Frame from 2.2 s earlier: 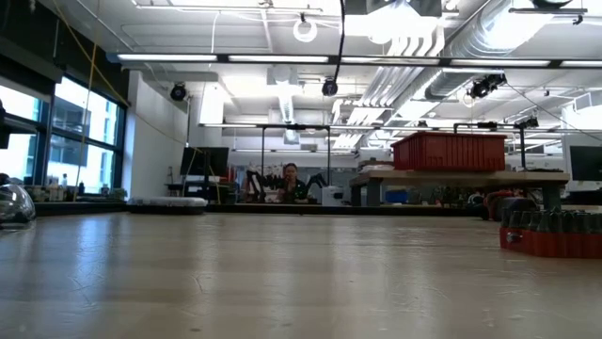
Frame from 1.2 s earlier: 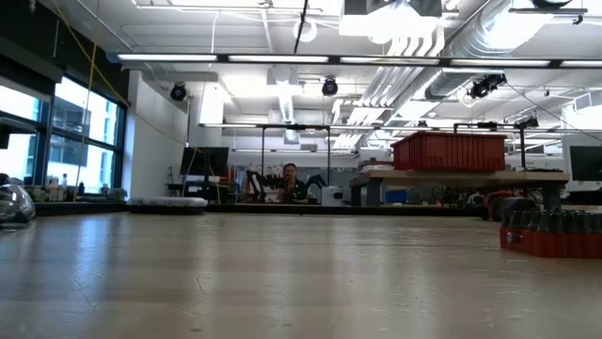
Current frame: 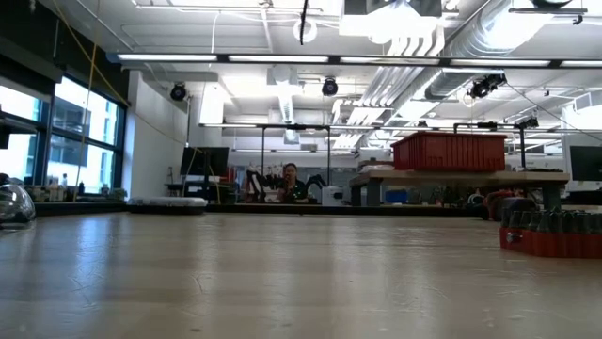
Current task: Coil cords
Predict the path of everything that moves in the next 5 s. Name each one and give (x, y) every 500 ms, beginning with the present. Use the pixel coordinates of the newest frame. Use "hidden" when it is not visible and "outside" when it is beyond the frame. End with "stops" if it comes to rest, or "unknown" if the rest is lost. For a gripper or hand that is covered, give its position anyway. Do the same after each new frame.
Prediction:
black cord: (303, 21) (281, 29) (251, 32) (259, 29) (330, 11) (290, 20) (339, 18) (325, 17) (319, 18) stops

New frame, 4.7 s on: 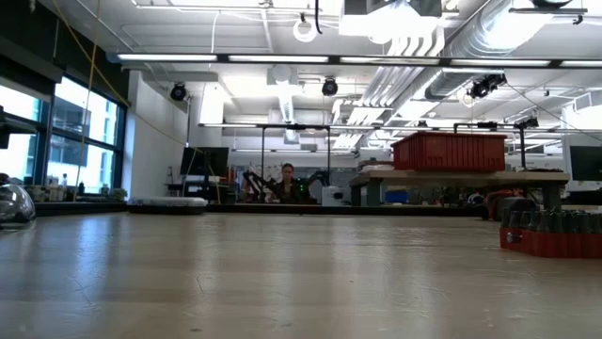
black cord: (316, 17) (319, 15) (317, 16) (282, 12) (251, 4) hidden hidden hidden hidden hidden hidden

